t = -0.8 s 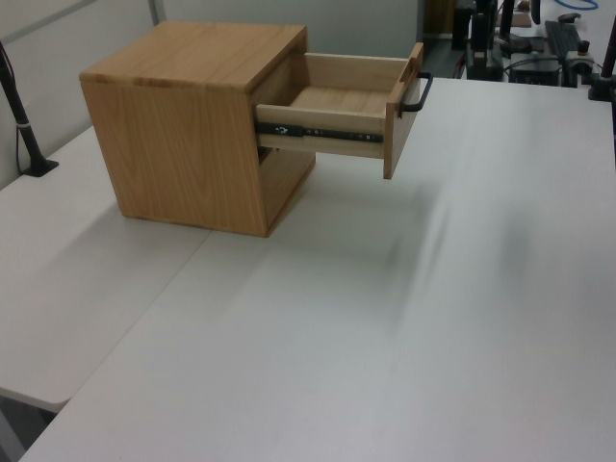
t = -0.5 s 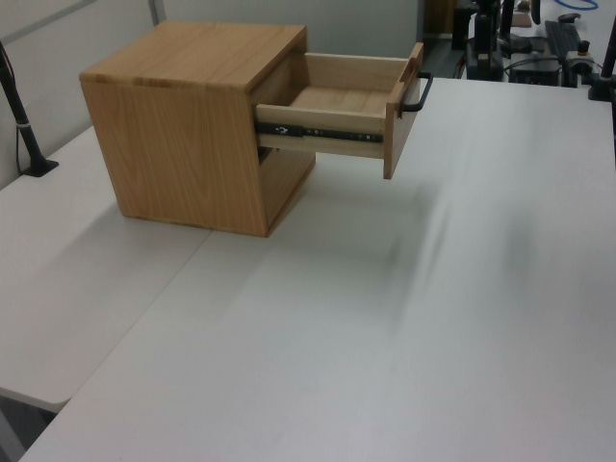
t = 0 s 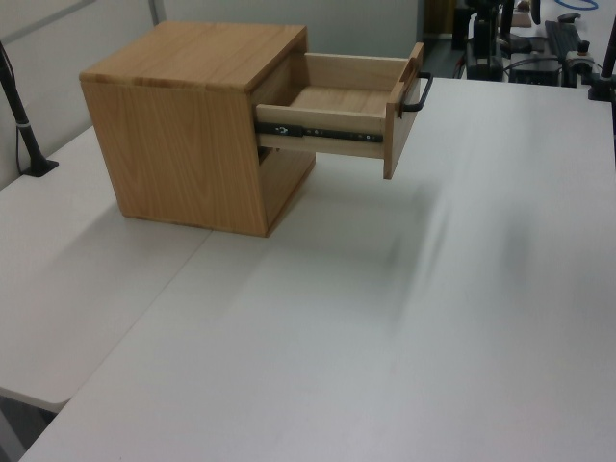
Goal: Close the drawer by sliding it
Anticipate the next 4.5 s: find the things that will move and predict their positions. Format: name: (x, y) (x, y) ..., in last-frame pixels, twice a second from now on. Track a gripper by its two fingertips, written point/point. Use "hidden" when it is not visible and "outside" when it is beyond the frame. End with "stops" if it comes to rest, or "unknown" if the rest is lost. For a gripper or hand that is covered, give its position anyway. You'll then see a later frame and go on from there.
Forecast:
wooden drawer with black handle: (339, 108) (339, 108) (339, 108) (339, 108) (325, 106) (286, 102) (244, 98) (222, 96) stops
gripper: (490, 55)/(483, 75) (486, 71)/(484, 80) (477, 92)/(476, 95) (447, 93)/(447, 93) (422, 106)/(422, 106) (377, 105)/(377, 105) (324, 110)/(324, 111) (293, 115)/(293, 116) (289, 115)/(288, 116) (327, 101)/(321, 105)

